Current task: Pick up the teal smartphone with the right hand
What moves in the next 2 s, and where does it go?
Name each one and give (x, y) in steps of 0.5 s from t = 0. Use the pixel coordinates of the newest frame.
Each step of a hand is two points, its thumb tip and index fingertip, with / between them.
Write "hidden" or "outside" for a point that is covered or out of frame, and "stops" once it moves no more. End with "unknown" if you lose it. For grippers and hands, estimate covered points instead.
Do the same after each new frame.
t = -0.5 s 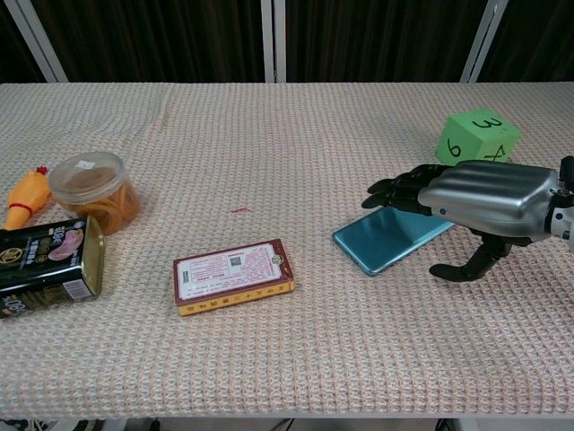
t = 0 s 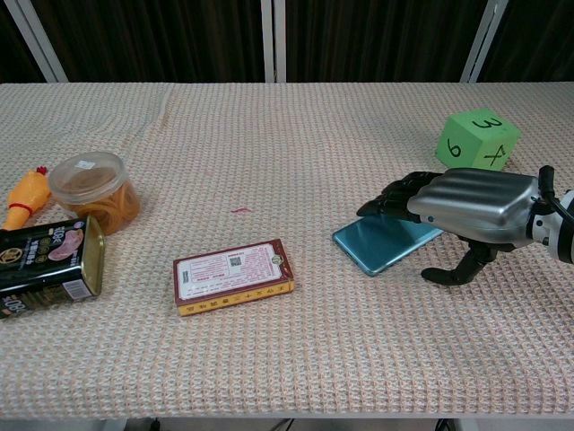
teal smartphone: (405, 227) (411, 230) (407, 225) (408, 215) (412, 214)
silver and black robot hand: (423, 274)/(358, 213) (422, 269)/(367, 219) (407, 264)/(361, 225) (392, 226)/(364, 211) (423, 220)/(340, 180)

